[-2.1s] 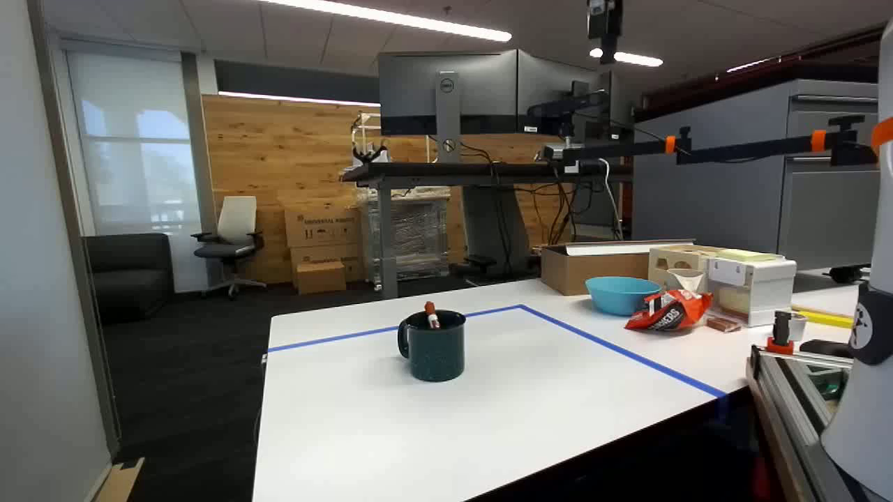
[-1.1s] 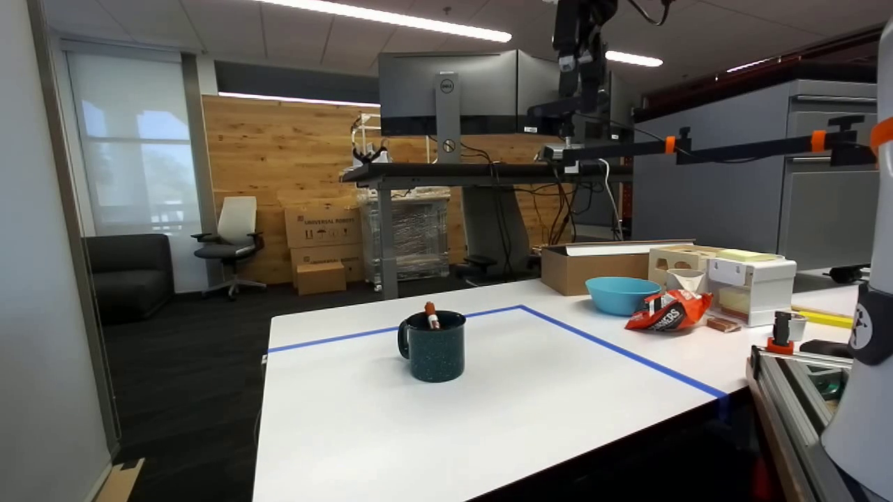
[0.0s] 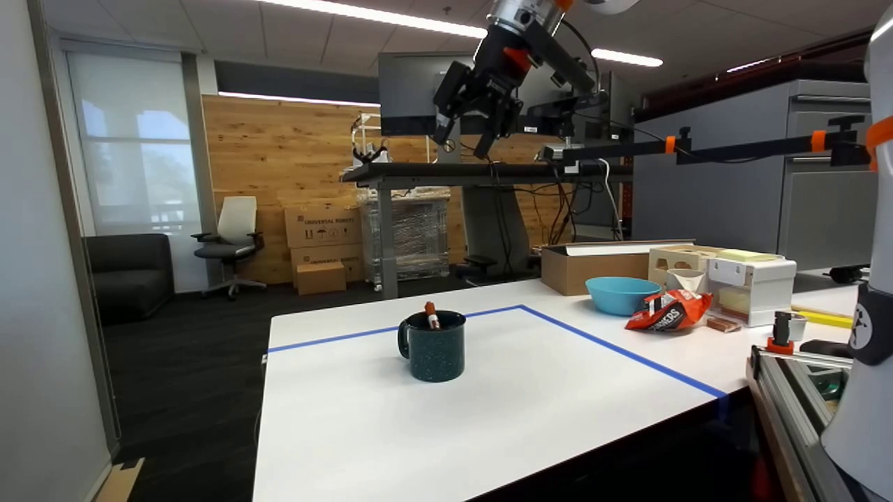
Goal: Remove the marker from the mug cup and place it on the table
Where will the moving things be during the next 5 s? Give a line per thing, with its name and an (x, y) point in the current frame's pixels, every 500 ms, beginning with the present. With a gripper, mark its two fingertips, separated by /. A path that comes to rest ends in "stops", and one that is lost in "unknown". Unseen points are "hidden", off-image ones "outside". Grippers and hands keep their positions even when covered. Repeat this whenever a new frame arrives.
gripper: (476, 156)/(440, 143) (487, 157)/(450, 144) (488, 178)/(452, 169) (485, 215)/(449, 213) (479, 239)/(440, 238) (484, 242)/(445, 242) (483, 251)/(442, 251) (472, 266)/(427, 265) (462, 289)/(417, 291) (449, 307)/(418, 310) (443, 311)/(416, 314)

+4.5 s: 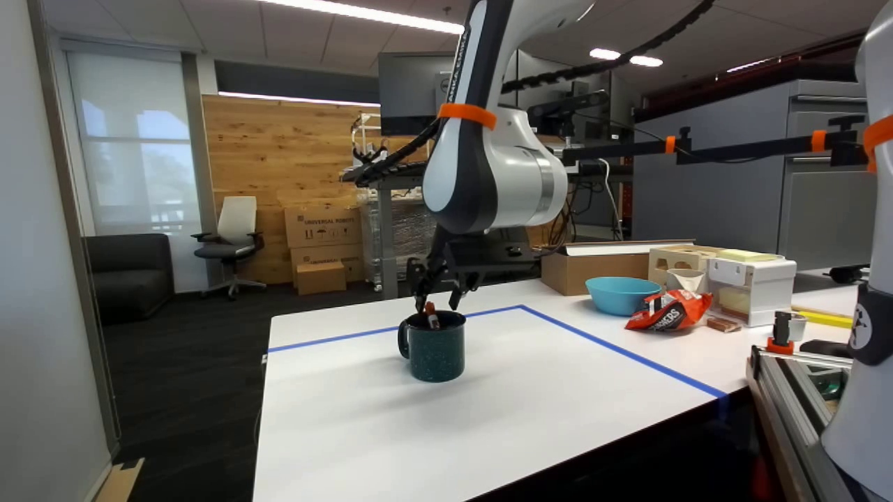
red-capped marker: (437, 332) (437, 332) (437, 332) (438, 331) (440, 328) (440, 316) (442, 275) (464, 260) (486, 276) (503, 309) (512, 330)
gripper: (450, 306)/(418, 309) (443, 311)/(417, 314) (440, 313)/(419, 315) (440, 313)/(425, 315) (439, 312)/(430, 313) (437, 300)/(428, 301) (437, 254)/(429, 254) (463, 230)/(455, 230) (491, 261)/(483, 262) (510, 302)/(502, 304) (508, 314)/(500, 316)

